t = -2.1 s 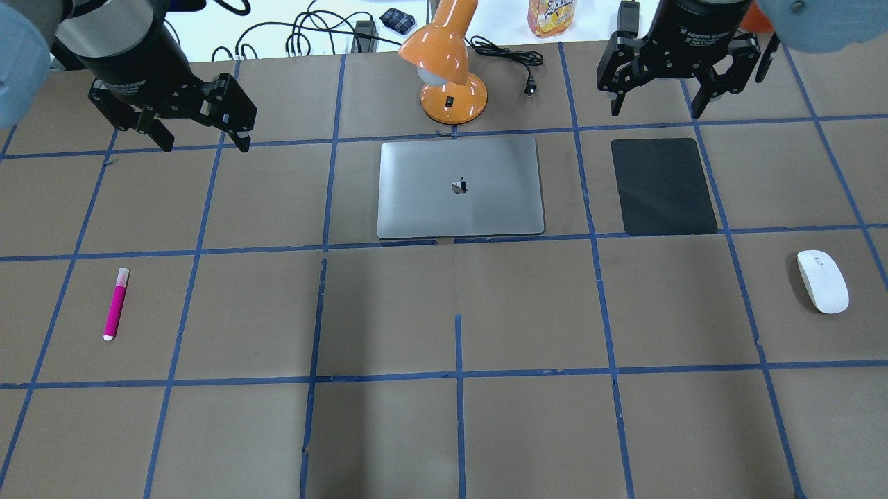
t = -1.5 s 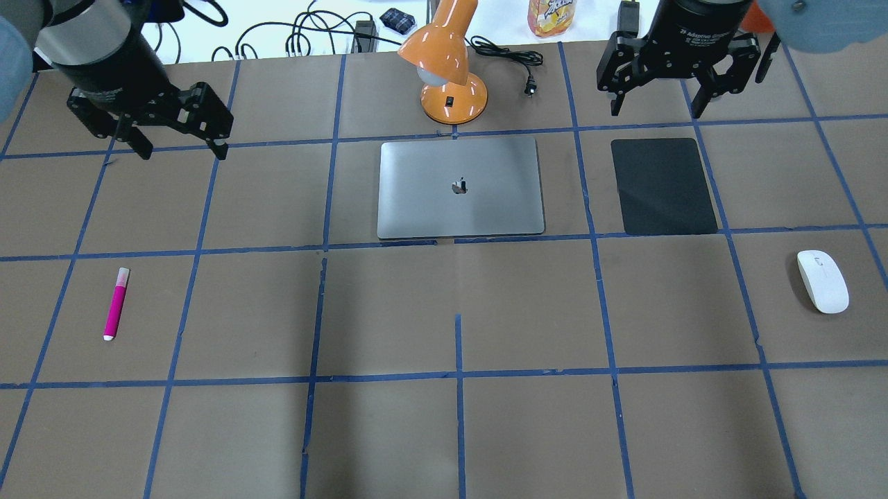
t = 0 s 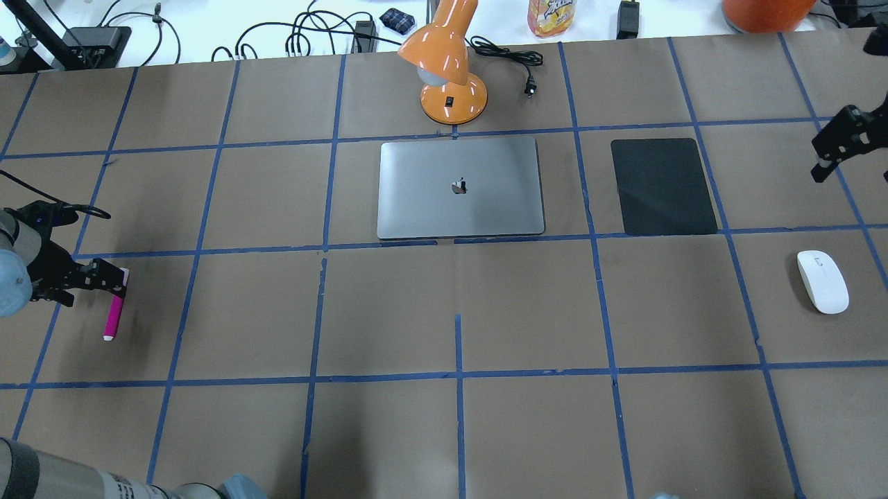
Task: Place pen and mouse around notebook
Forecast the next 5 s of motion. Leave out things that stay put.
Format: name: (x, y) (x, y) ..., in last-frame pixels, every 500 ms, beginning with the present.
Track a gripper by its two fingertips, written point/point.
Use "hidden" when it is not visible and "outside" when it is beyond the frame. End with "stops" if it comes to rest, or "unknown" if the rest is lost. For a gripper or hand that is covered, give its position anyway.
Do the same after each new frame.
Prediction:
pink marker pen: (117, 304) (111, 300) (105, 297) (115, 284) (202, 274) (320, 282) (412, 290) (455, 292) (466, 300) (458, 308) (458, 308)
white computer mouse: (823, 281) (823, 281) (823, 281) (823, 281) (830, 265) (771, 192) (694, 156) (667, 164) (659, 169) stops
robot's left gripper: (74, 300)/(123, 292) (96, 309)/(129, 302) (105, 301)/(114, 299) (116, 288)/(125, 286) (196, 277)/(205, 273) (316, 285)/(323, 279) (414, 298)/(416, 289) (462, 294)/(462, 286) (469, 306)/(470, 297) (452, 317)/(454, 297) (444, 305)/(455, 261)
robot's right gripper: (818, 176)/(887, 179) (818, 255)/(876, 255) (805, 282)/(858, 280) (805, 286)/(851, 284) (815, 273)/(850, 272) (767, 197)/(801, 195) (677, 162)/(708, 161) (649, 168)/(680, 169) (642, 171)/(679, 172) (639, 144)/(691, 144) (603, 137)/(666, 138)

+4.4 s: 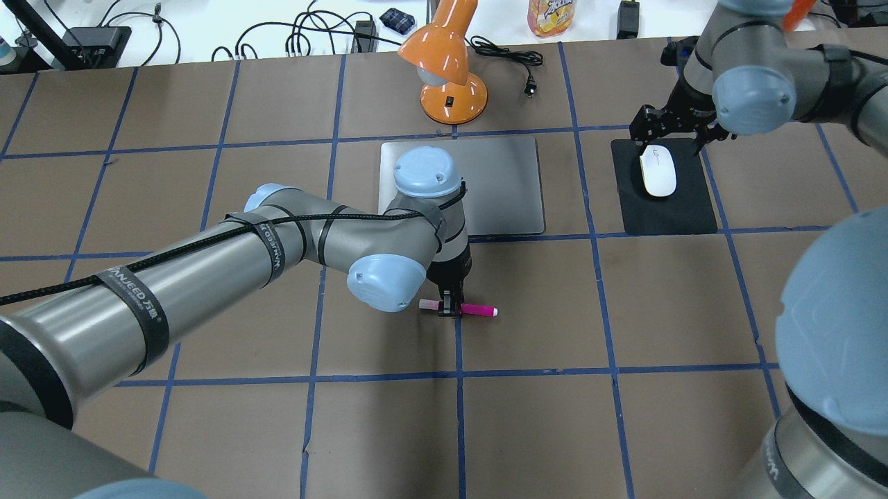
robot's left gripper: (457, 313)/(458, 301) (448, 309)/(454, 269) (410, 273)/(438, 231) (297, 241)/(347, 209) (200, 205)/(268, 191) (169, 160)/(240, 155) (180, 158)/(250, 155) (182, 148)/(252, 148) (166, 121)/(239, 120) (169, 130)/(240, 130) (167, 135)/(238, 135)
robot's right gripper: (641, 152)/(691, 152) (611, 132)/(670, 132) (602, 151)/(673, 155) (607, 144)/(683, 149) stops

